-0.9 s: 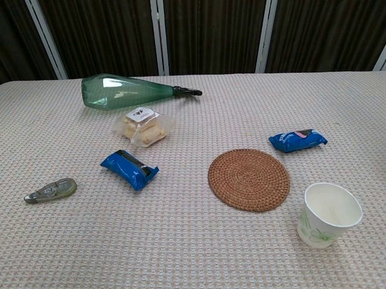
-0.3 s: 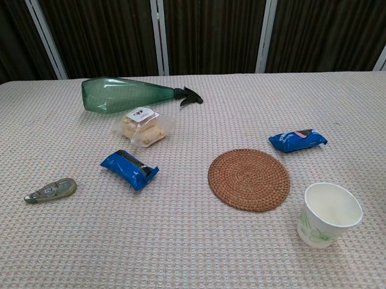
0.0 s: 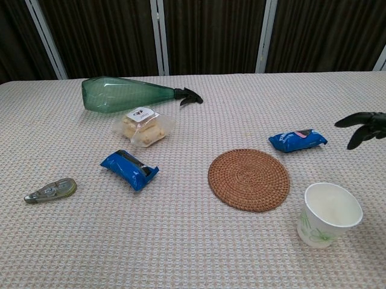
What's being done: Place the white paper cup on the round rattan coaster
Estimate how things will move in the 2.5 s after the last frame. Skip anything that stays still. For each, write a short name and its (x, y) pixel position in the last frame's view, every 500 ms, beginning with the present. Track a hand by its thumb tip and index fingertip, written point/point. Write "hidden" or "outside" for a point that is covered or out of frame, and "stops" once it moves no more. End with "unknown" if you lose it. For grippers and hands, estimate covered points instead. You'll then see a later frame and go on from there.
white paper cup: (327, 215) (327, 215) (319, 209) (288, 171) (265, 151) (257, 156)
five-fingered robot hand: (385, 196)/(335, 125) (358, 240)/(288, 163) (326, 224)/(281, 175) (291, 181)/(258, 139) (268, 162)/(239, 114) (264, 172)/(230, 110)

